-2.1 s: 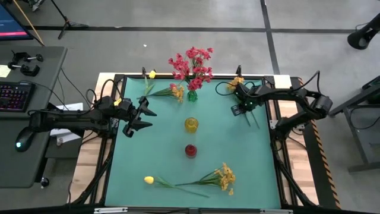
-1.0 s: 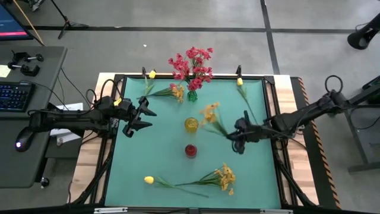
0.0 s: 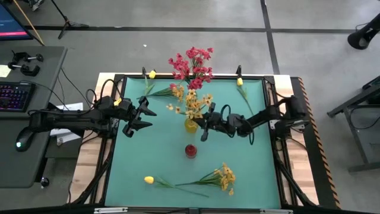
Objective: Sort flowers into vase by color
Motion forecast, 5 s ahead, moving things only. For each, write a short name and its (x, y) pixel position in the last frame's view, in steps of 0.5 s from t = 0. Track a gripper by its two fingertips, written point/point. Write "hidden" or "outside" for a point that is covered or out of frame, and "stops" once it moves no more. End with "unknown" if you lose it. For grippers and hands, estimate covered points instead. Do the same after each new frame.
yellow flower bunch: (211, 179) (211, 179) (211, 179) (211, 179) (211, 179) (211, 179) (218, 176) (225, 172) (219, 163) (210, 151) (208, 133)
robot's left gripper: (157, 115)/(153, 124) (157, 115)/(153, 124) (157, 115)/(153, 124) (157, 116)/(153, 124) (157, 115)/(153, 124) (157, 115)/(153, 124) (157, 115)/(153, 124) (157, 115)/(153, 124) (157, 115)/(153, 124) (157, 116)/(153, 124) (156, 124)/(151, 132)
robot's right gripper: (190, 116)/(190, 116) (189, 118)/(189, 118) (189, 122)/(192, 116) (204, 135)/(207, 124) (202, 170)/(203, 159) (202, 184)/(202, 171) (205, 188)/(205, 177) (219, 176)/(219, 175) (224, 155)/(224, 155) (209, 153)/(209, 153) (208, 131)/(208, 131)

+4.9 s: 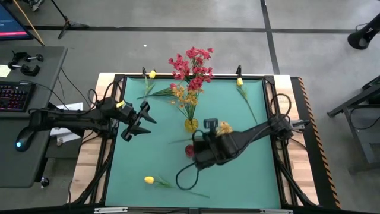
yellow flower bunch: (206, 134) (216, 128) (191, 129) (175, 132) (170, 133) (170, 131) (170, 131) (168, 131) (167, 131) (164, 135) (159, 143)
robot's left gripper: (156, 124)/(151, 132) (157, 118)/(153, 127) (158, 121)/(155, 131) (160, 122)/(158, 132) (169, 124)/(167, 134) (173, 122)/(171, 132) (173, 123)/(172, 123) (166, 120)/(166, 120) (169, 123)/(169, 123) (169, 127)/(169, 128) (167, 136)/(167, 137)
robot's right gripper: (204, 135)/(204, 135) (216, 125)/(216, 125) (186, 125)/(186, 125) (168, 132)/(168, 132) (166, 129)/(166, 129) (168, 130)/(168, 130) (170, 130)/(172, 123) (185, 133)/(185, 122) (178, 130)/(172, 128) (175, 129)/(170, 128) (174, 131)/(170, 129)

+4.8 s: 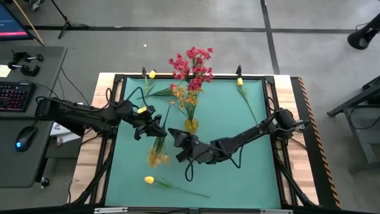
yellow flower bunch: (159, 141) (158, 144) (158, 146) (159, 144) (159, 144) (155, 143) (150, 143) (144, 139) (148, 146) (159, 147) (175, 139)
robot's left gripper: (166, 135)/(166, 135) (167, 136)/(167, 136) (167, 139)/(167, 139) (167, 138)/(167, 138) (168, 138)/(167, 138) (168, 136)/(168, 137) (168, 137)/(165, 139) (164, 129)/(158, 133) (160, 119)/(154, 124) (157, 105)/(153, 111) (157, 103)/(153, 110)
robot's right gripper: (174, 130)/(170, 129) (172, 129)/(168, 127) (169, 127)/(166, 124) (168, 126)/(166, 123) (167, 125)/(166, 122) (167, 122)/(167, 121) (167, 123)/(167, 123) (171, 124)/(171, 124) (176, 128)/(176, 128) (190, 131)/(190, 131) (206, 133)/(206, 133)

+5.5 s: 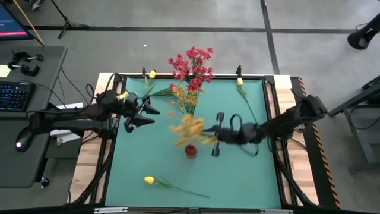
yellow flower bunch: (191, 131) (189, 112) (185, 115) (184, 115) (183, 113) (183, 108) stops
robot's left gripper: (159, 114)/(155, 121) (160, 111)/(156, 119) (160, 112)/(157, 120) (160, 112)/(157, 120) (160, 112)/(157, 120) (160, 112)/(157, 120) (161, 112)/(157, 120) (161, 112)/(157, 120) (161, 113)/(158, 121) (151, 101)/(156, 105) (152, 98)/(157, 103)
robot's right gripper: (198, 131)/(198, 131) (188, 117)/(188, 117) (189, 118)/(189, 118) (188, 119)/(188, 119) (188, 119)/(188, 119) (191, 116)/(192, 114) (194, 118)/(200, 110) (207, 117)/(214, 110) (212, 114)/(219, 107) (212, 114)/(219, 106) (210, 112)/(217, 105)

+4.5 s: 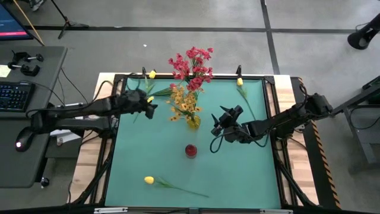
yellow flower bunch: (163, 93) (163, 93) (163, 93) (163, 93) (163, 93) (162, 88) (159, 78) (150, 71) (128, 100) (138, 141) (172, 156)
robot's left gripper: (151, 101)/(156, 105) (152, 98)/(157, 103) (155, 89)/(159, 95) (157, 87)/(159, 93) (157, 92)/(160, 97) (152, 91)/(153, 93) (153, 84)/(154, 84) (151, 78)/(151, 78) (143, 106)/(143, 106) (154, 143)/(154, 143) (182, 149)/(182, 149)

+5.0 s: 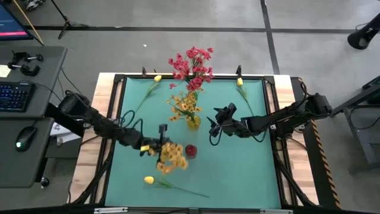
yellow flower bunch: (186, 110) (186, 110) (187, 109) (188, 108) (189, 109) (189, 109) (189, 111) (189, 112) (182, 109) (176, 108) (176, 108)
yellow flower bunch: (172, 156) (180, 137) (183, 135) (186, 128) (186, 118) (186, 115) (186, 123) (186, 130) (178, 125) (177, 119) (179, 119)
robot's left gripper: (182, 149)/(182, 149) (189, 131)/(189, 132) (191, 124)/(191, 124) (192, 122)/(192, 122) (192, 115)/(192, 116) (192, 114)/(192, 115) (193, 118)/(194, 124) (193, 122)/(193, 132) (185, 119)/(185, 130) (180, 116)/(179, 127) (180, 114)/(180, 125)
robot's right gripper: (207, 117)/(213, 109) (207, 117)/(213, 109) (207, 117)/(213, 109) (207, 117)/(213, 109) (207, 117)/(213, 109) (207, 117)/(213, 109) (207, 117)/(213, 109) (207, 117)/(213, 109) (207, 117)/(213, 109) (207, 117)/(213, 109) (200, 121)/(205, 114)

